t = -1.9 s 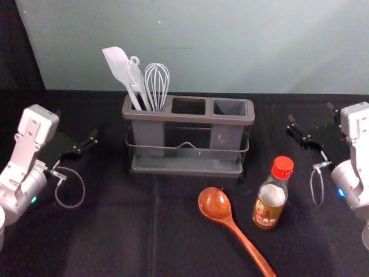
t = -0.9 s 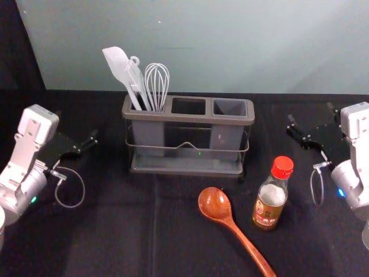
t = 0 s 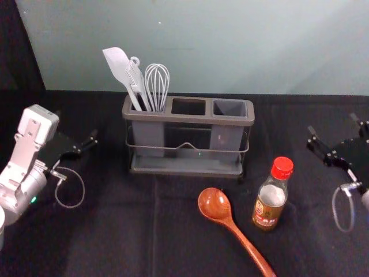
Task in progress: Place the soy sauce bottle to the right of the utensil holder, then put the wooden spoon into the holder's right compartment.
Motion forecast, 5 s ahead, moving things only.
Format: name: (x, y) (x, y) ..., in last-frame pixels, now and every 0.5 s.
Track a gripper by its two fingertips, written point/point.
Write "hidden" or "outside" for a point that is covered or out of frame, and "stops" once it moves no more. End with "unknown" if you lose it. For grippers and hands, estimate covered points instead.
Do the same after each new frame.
red-capped soy sauce bottle: (272, 195) (272, 195) (272, 195) (272, 195) (272, 195) (272, 195) (273, 195) (276, 177) (280, 156) (277, 143) (272, 139)
robot's right gripper: (309, 131)/(349, 118) (325, 160)/(361, 140) (301, 195)/(329, 169) (280, 190)/(307, 161) (261, 173)/(287, 148) (257, 172)/(280, 149) (261, 168)/(273, 156) (272, 152)/(282, 143) (269, 129)/(279, 120) (268, 114)/(278, 106) (266, 109)/(276, 102)

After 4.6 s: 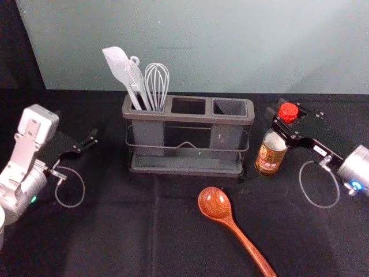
red-capped soy sauce bottle: (276, 140) (271, 138) (266, 137) stops
robot's right gripper: (268, 113)/(278, 105) (265, 108)/(275, 101) (257, 106)/(273, 97) (258, 103)/(286, 87) (239, 140)/(267, 117) (208, 194)/(232, 169) (205, 198)/(229, 173) (208, 201)/(235, 176) (213, 217)/(241, 193) (212, 224)/(238, 197) (203, 215)/(230, 191)

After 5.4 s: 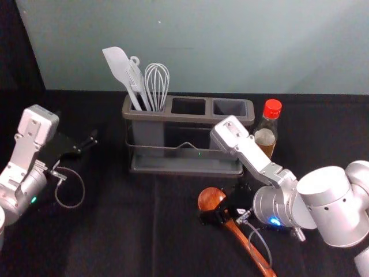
wooden spoon: (234, 227) (234, 227) (234, 227) (235, 225) (237, 209) (242, 174) (246, 135) (244, 104) (242, 73) (238, 51) (231, 41)
robot's right gripper: (200, 216)/(226, 192) (196, 215)/(222, 191) (196, 217)/(222, 193) (199, 214)/(220, 194) (201, 191)/(224, 170) (206, 152)/(233, 129) (226, 105)/(261, 82) (229, 78)/(266, 57) (217, 48)/(252, 28) (213, 14)/outside (206, 15)/outside

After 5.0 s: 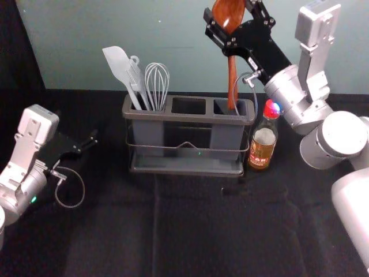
wooden spoon: (231, 41) (229, 73) (228, 88) (227, 101) (228, 103) (228, 104) stops
robot's right gripper: (206, 15)/outside (206, 45)/(236, 31) (204, 66)/(233, 52) (204, 74)/(233, 60) (203, 73)/(237, 56) (207, 72)/(244, 55) (222, 106)/(260, 87) (247, 165)/(284, 152) (289, 153)/(326, 147) (295, 126)/(332, 118) (288, 127)/(323, 120)

